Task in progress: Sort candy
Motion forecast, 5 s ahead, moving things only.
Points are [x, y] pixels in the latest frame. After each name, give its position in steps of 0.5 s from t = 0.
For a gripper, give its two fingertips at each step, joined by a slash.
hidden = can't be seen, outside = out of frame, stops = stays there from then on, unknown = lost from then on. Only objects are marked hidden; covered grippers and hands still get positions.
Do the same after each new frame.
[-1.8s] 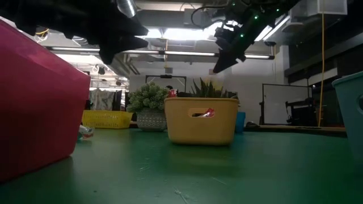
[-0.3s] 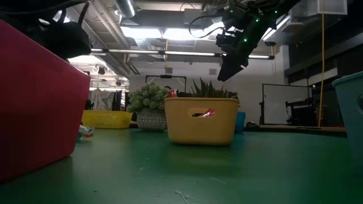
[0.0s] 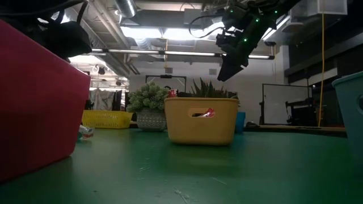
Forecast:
white and teal candy packet: [83, 133] [85, 133] [87, 133] [109, 113] [141, 73] [128, 59] hidden hidden hidden hidden hidden
robot's left gripper: [78, 114]/[67, 112] [78, 137]/[67, 137] [85, 134]/[77, 134] [106, 118]/[104, 117] [143, 72]/[145, 71] [127, 58]/[130, 58] [118, 83]/[121, 84] [111, 90]/[114, 91] [114, 83]/[121, 84] [151, 66]/[153, 61] [145, 49]/[139, 37]
robot's right gripper: [219, 80]/[223, 81] [219, 80]/[223, 81] [220, 81]/[224, 82] [227, 66]/[230, 69] [232, 36]/[231, 44] [240, 24]/[234, 34] [240, 24]/[234, 34] [240, 24]/[234, 34] [239, 24]/[233, 33] [235, 27]/[231, 35] [235, 27]/[231, 35]

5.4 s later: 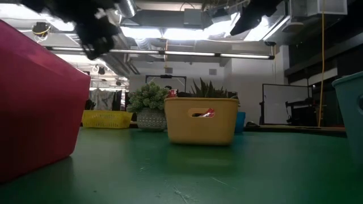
white and blue candy packet: hidden hidden hidden hidden hidden hidden hidden [68, 138] [104, 129] [144, 105] [167, 83]
robot's left gripper: [120, 32]/[112, 10] [37, 72]/[31, 57] [5, 119]/outside [2, 144]/outside [19, 145]/[9, 149] [16, 147]/[8, 149] [33, 146]/[30, 147] [68, 141]/[67, 141] [107, 132]/[107, 131] [149, 110]/[151, 107] [174, 83]/[176, 78]
robot's right gripper: [236, 26]/[231, 35] [238, 29]/[234, 37] [241, 31]/[236, 39] [241, 31]/[236, 39] [241, 31]/[236, 39] [241, 31]/[236, 39] [241, 31]/[236, 39] [241, 31]/[236, 39] [244, 26]/[237, 36] [247, 20]/[238, 33] [239, 31]/[236, 45]

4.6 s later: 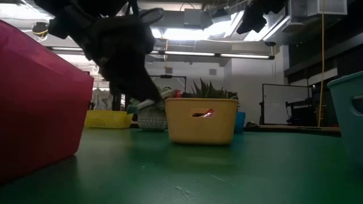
white and blue candy packet: [152, 100] [171, 78] [185, 56] [186, 54] [186, 54] [185, 54] [183, 50] [209, 42] [243, 34] [297, 17] [347, 5]
robot's left gripper: [156, 105]/[157, 102] [176, 81]/[177, 76] [189, 56]/[191, 52] [189, 54]/[192, 51] [188, 54]/[191, 51] [188, 55]/[191, 52] [188, 55]/[193, 48] [188, 54]/[193, 47] [190, 49]/[195, 41] [175, 7]/[177, 0] outside
robot's right gripper: [246, 19]/[238, 33] [238, 35]/[236, 49] [217, 35]/[219, 52] [194, 30]/[199, 51] [191, 39]/[195, 56] [192, 46]/[193, 50] [190, 43]/[191, 46] [211, 32]/[212, 35] [245, 24]/[245, 27] [300, 1]/[298, 6] outside

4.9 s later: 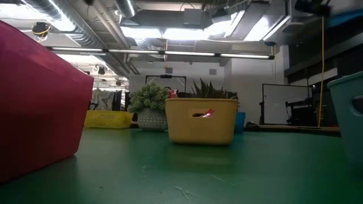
robot's left gripper: outside [90, 5]/outside [87, 28]/[81, 20] [87, 29]/[81, 22] [88, 29]/[82, 23] [93, 37]/[88, 32] [98, 54]/[96, 51] stops
robot's right gripper: outside outside outside outside outside outside outside outside [313, 13]/[298, 20] [281, 35]/[275, 40] [272, 50]/[270, 53]

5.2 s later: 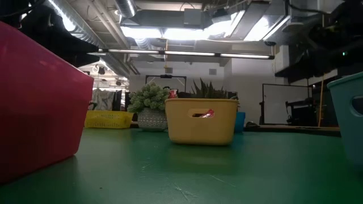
robot's right gripper: [274, 73]/[274, 73] [280, 86]/[279, 86] [280, 85]/[279, 87] [279, 84]/[284, 89] [277, 95]/[283, 100] [275, 91]/[278, 96] [275, 92]/[277, 94] [272, 61]/[270, 66] [279, 55]/[275, 60] [283, 59]/[279, 64] [284, 57]/[279, 62]

